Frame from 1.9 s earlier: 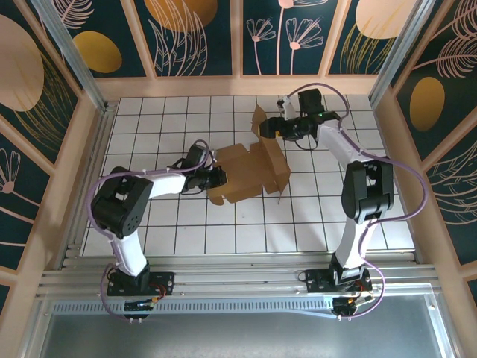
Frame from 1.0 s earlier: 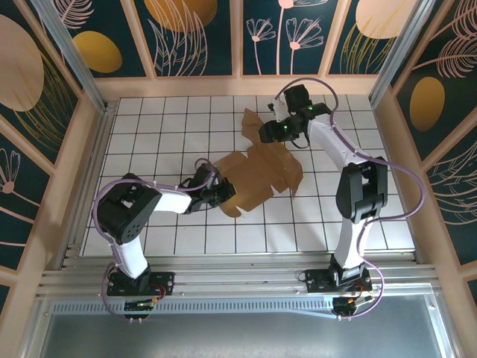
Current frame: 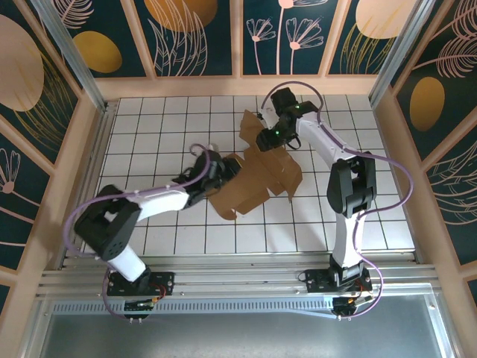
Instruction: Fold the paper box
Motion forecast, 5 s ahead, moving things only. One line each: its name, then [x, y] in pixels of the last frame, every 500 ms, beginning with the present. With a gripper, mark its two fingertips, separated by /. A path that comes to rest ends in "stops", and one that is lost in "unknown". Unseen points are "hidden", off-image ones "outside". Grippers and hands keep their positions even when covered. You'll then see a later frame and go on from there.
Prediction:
brown cardboard box: [256, 169] [250, 171] [252, 170] [253, 170] [255, 172] [254, 172] [254, 173] [254, 177] [253, 180] [254, 183] [257, 185]
robot's left gripper: [235, 167]/[238, 165] [215, 91]/[217, 90] [230, 112]/[231, 111] [245, 130]/[245, 130] [241, 143]/[241, 143] [242, 123]/[242, 123] [253, 121]/[253, 121] [251, 133]/[251, 133] [245, 142]/[245, 142] [240, 146]/[240, 146] [235, 153]/[238, 156]

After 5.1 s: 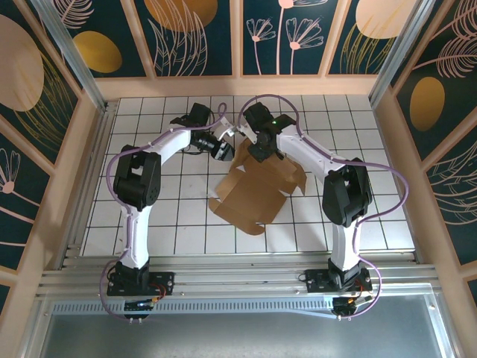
brown cardboard box: [257, 186] [259, 185] [262, 182] [265, 177] [264, 172] [264, 169] [272, 170] [266, 168] [263, 167] stops
robot's left gripper: [234, 154]/[237, 157] [241, 151]/[245, 157] [250, 153]/[254, 159] [254, 148]/[258, 152] [262, 143]/[263, 145] [264, 141]/[265, 143] [267, 144]/[268, 145] [266, 145]/[268, 147] [254, 134]/[257, 135] [250, 128]/[250, 128] [252, 159]/[252, 159]
robot's right gripper: [259, 154]/[267, 146] [261, 152]/[269, 144] [265, 151]/[273, 143] [265, 149]/[273, 141] [268, 146]/[279, 140] [265, 143]/[280, 137] [262, 138]/[280, 133] [264, 137]/[276, 134] stops

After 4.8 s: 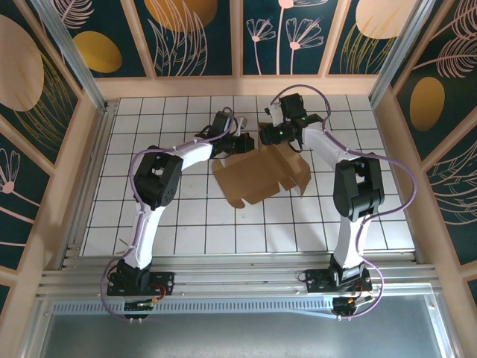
brown cardboard box: [262, 168] [262, 169] [262, 170] [262, 172] [263, 175] [264, 178] [265, 181] [268, 177] [265, 178] [260, 181] [260, 188]
robot's left gripper: [254, 145]/[254, 145] [254, 150]/[254, 150] [252, 147]/[252, 147] [239, 136]/[242, 135] [250, 126]/[251, 126] [252, 142]/[253, 142] [257, 140]/[258, 140] [257, 139]/[258, 139] [258, 139]/[258, 139] [257, 138]/[258, 138] [263, 152]/[263, 152]
robot's right gripper: [263, 137]/[274, 134] [263, 138]/[273, 135] [262, 140]/[272, 136] [261, 141]/[271, 138] [261, 142]/[271, 138] [259, 143]/[270, 139] [255, 145]/[275, 137] [271, 145]/[291, 142] [273, 153]/[288, 152] [271, 155]/[283, 154] [272, 155]/[284, 153]

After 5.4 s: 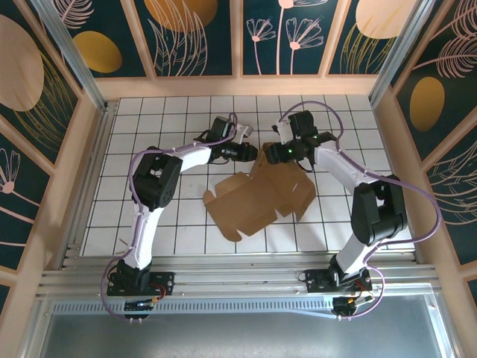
brown cardboard box: [260, 193] [258, 201] [256, 202] [255, 204] [249, 199] [249, 187] [250, 182] stops
robot's left gripper: [257, 156]/[259, 156] [258, 155]/[259, 155] [257, 158]/[258, 159] [257, 156]/[259, 157] [256, 154]/[258, 155] [236, 123]/[239, 124] [234, 138]/[236, 138] [245, 148]/[247, 150] [250, 147]/[252, 151] [254, 150]/[255, 155] [257, 150]/[258, 155]
robot's right gripper: [268, 156]/[280, 152] [262, 158]/[278, 150] [276, 149]/[298, 146] [278, 178]/[288, 182] [270, 180]/[276, 179] [274, 163]/[281, 159] stops

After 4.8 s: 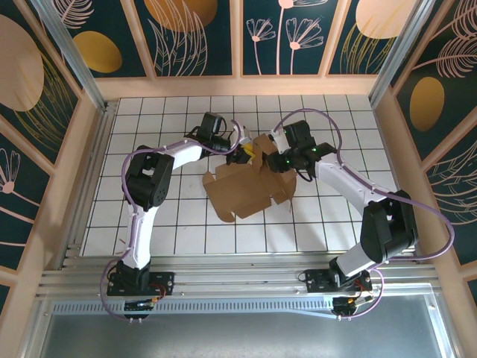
brown cardboard box: [250, 180] [253, 177] [253, 175] [252, 173] [253, 173] [255, 176] [261, 173] [261, 171] [254, 172] [250, 173] [250, 174]
robot's left gripper: [254, 152]/[255, 157] [261, 148]/[262, 155] [264, 146]/[265, 150] [267, 145]/[268, 145] [270, 144]/[271, 144] [268, 147]/[270, 150] [263, 147]/[264, 148] [236, 140]/[239, 140] [227, 141]/[243, 143] [221, 95]/[233, 92] [234, 129]/[244, 126]
robot's right gripper: [270, 162]/[278, 158] [272, 161]/[280, 158] [272, 161]/[280, 158] [273, 160]/[280, 157] [271, 159]/[279, 156] [263, 162]/[278, 156] [280, 135]/[303, 134] [299, 150]/[322, 155] [294, 147]/[312, 154] [278, 130]/[293, 141] [274, 137]/[289, 148]

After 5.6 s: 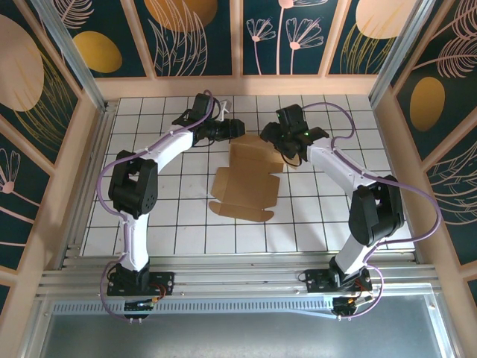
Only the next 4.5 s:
robot's left gripper: [234, 133]/[244, 131] [235, 133]/[244, 130] [222, 125]/[235, 125] [242, 146]/[248, 163] [259, 139]/[260, 155] [265, 139]/[266, 146] [266, 142]/[266, 143] stops
robot's right gripper: [267, 136]/[283, 147] [262, 132]/[279, 144] [273, 140]/[291, 151] [272, 140]/[288, 152] [273, 138]/[284, 151] [277, 137]/[288, 150] [279, 134]/[289, 144] [284, 130]/[295, 139] [272, 133]/[282, 141] [265, 135]/[273, 144]

